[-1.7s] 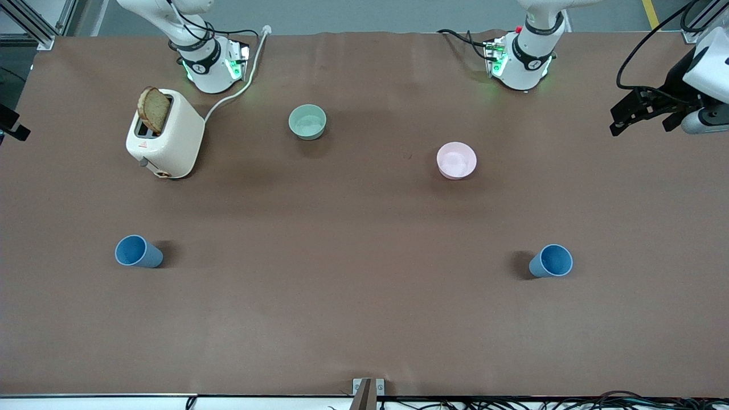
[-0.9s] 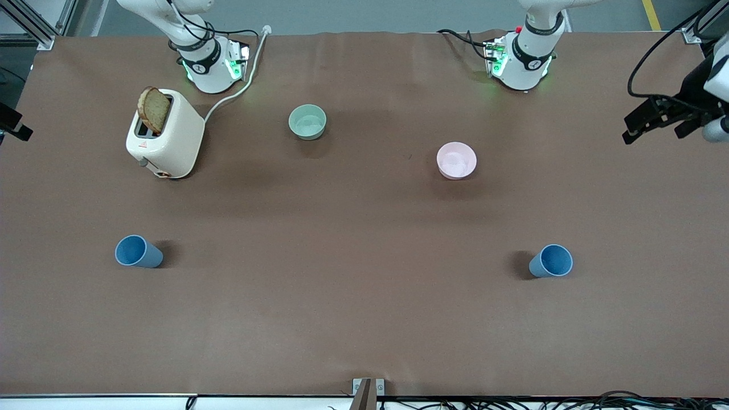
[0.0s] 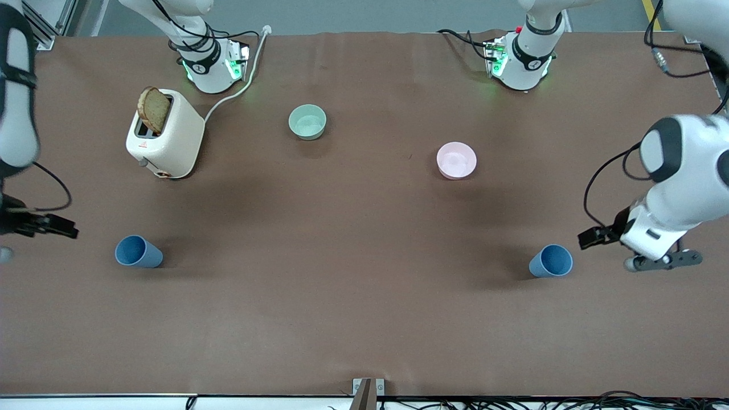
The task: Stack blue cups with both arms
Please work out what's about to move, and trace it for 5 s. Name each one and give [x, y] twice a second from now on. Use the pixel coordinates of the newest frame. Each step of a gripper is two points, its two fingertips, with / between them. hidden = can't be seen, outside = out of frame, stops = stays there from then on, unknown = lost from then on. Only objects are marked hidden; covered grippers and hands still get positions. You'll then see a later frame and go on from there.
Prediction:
blue cup: [138, 252] [138, 252] [138, 252] [138, 253] [129, 257] [119, 258] [130, 247] [157, 228] [197, 220] [240, 216] [303, 200]
blue cup: [551, 262] [551, 262] [552, 261] [552, 260] [555, 263] [561, 266] [526, 249] [434, 218] [370, 204] stops
robot's left gripper: [582, 247]/[618, 242] [559, 261]/[587, 257] [559, 259]/[574, 257] [564, 259]/[566, 258] [566, 262]/[568, 262] [574, 266]/[576, 266] [566, 251]/[568, 251] [441, 211]/[443, 211] [374, 199]/[376, 199] [366, 208]/[383, 202] [443, 217]/[480, 202]
robot's right gripper: [35, 234]/[75, 235] [90, 250]/[124, 250] [105, 255]/[131, 255] [124, 256]/[130, 256] [117, 258]/[119, 258] [103, 261]/[105, 261] [113, 256]/[115, 257] [137, 223]/[139, 224] [184, 220]/[186, 221] [217, 222]/[219, 222] [300, 192]/[301, 193]

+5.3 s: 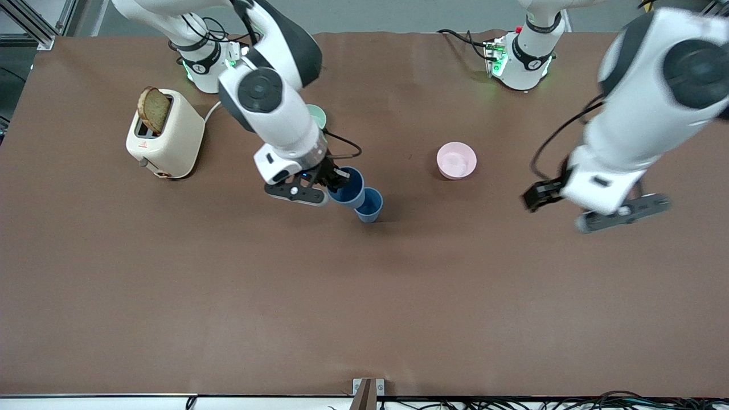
blue cup: [347, 188] [362, 194] [368, 193] [368, 193] [368, 195] [370, 195] [371, 198] stops
robot's left gripper: [533, 207]/[577, 195] [615, 153]/[671, 144] [615, 141]/[668, 136] [614, 121]/[665, 120] [610, 121]/[660, 121] [603, 121]/[654, 122] stops
robot's right gripper: [333, 189]/[335, 189] [347, 196]/[348, 196] [351, 192]/[353, 193] [352, 192]/[353, 193] [352, 195]/[354, 195] [353, 195]/[354, 195] [355, 192]/[359, 193] [342, 199]/[360, 202] [185, 207]/[223, 223] [59, 179]/[105, 192] outside/[38, 154]

